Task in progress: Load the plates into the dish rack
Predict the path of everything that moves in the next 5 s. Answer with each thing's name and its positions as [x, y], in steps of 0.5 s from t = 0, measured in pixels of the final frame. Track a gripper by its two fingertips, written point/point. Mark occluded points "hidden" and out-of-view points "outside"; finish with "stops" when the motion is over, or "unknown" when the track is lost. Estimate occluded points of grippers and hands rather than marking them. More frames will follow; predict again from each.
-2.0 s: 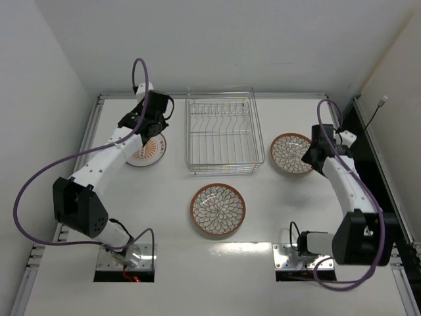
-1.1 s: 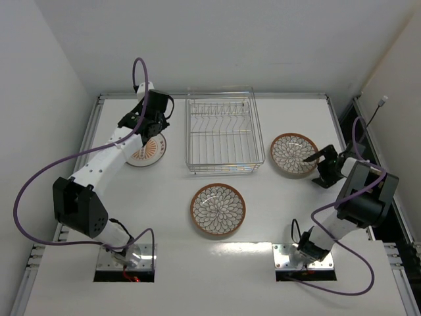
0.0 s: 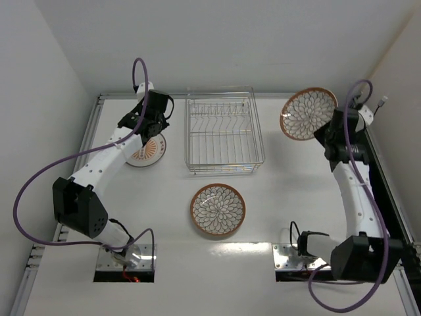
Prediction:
brown-rimmed petal-pattern plate: [309, 114] [263, 103] [254, 99] [250, 100] [243, 108] stops
robot's left gripper: [155, 123]/[157, 122] [155, 123]/[157, 122] [155, 123]/[157, 122] [156, 123]/[158, 123] [156, 123]/[158, 123] [156, 123]/[158, 123] [153, 124]/[162, 122] [157, 132]/[178, 128] [156, 135]/[177, 133] [150, 143]/[170, 145] [147, 150]/[166, 153]
robot's right gripper: [321, 129]/[321, 129] [277, 109]/[277, 109] [270, 98]/[270, 98] [260, 99]/[260, 99] [245, 110]/[246, 110] [240, 103]/[253, 104] [250, 152]/[270, 152] [240, 195]/[255, 197] [235, 204]/[249, 208] stops

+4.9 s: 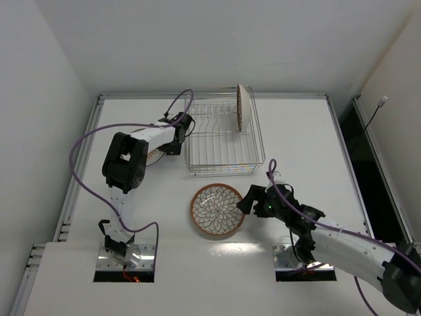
white plate with orange sunburst: [144, 149] [138, 147] [134, 146] [132, 146] [134, 145] [131, 99] [185, 89] [215, 98] [224, 97] [226, 99] [227, 104]
robot's left gripper: [148, 150]/[166, 153] [152, 151]/[158, 152] [152, 151]/[156, 152] [152, 152]/[154, 152] [152, 150]/[152, 150] [146, 104]/[146, 104] [187, 89]/[187, 89] [215, 97]/[215, 97] [220, 92]/[220, 92] [226, 96]/[226, 96] [228, 99]/[228, 99]
robot's right gripper: [238, 204]/[251, 206] [238, 204]/[252, 206] [238, 204]/[252, 206] [239, 205]/[252, 206] [239, 205]/[252, 207] [239, 207]/[253, 209] [248, 199]/[253, 199] [252, 201]/[252, 201] stops

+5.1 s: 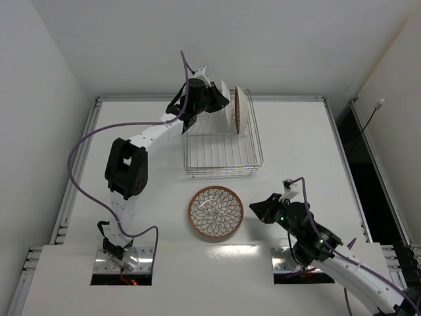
brown-rimmed petal-pattern plate: [216, 211] [217, 211] [218, 209] [218, 209] [216, 209] [216, 209] [216, 209] [217, 205] [233, 176] [234, 111] [223, 94]
robot's left gripper: [230, 98]/[230, 98] [232, 100]/[236, 99] [228, 103]/[241, 100] [224, 117]/[243, 122] [177, 119]/[199, 122] [152, 133]/[176, 132] [149, 134]/[173, 132] [148, 134]/[173, 132] [147, 134]/[173, 132] [146, 135]/[172, 132] [143, 135]/[169, 131]
robot's right gripper: [252, 203]/[252, 203] [252, 203]/[252, 203] [252, 203]/[252, 203] [248, 211]/[255, 212] [242, 212]/[250, 214] [241, 213]/[250, 216] [233, 212]/[242, 215] [230, 211]/[230, 211] [261, 177]/[261, 177] [265, 106]/[265, 106] [228, 90]/[229, 90]

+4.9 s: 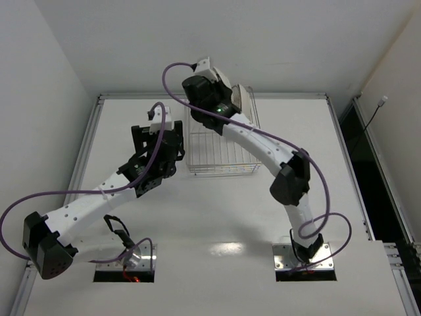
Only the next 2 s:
brown-rimmed petal-pattern plate: [222, 94] [229, 93] [225, 102] [224, 108] [224, 109]
robot's right gripper: [230, 89]/[231, 89] [236, 87]/[236, 87] [230, 96]/[230, 96] [227, 103]/[229, 102] [222, 94]/[246, 92]

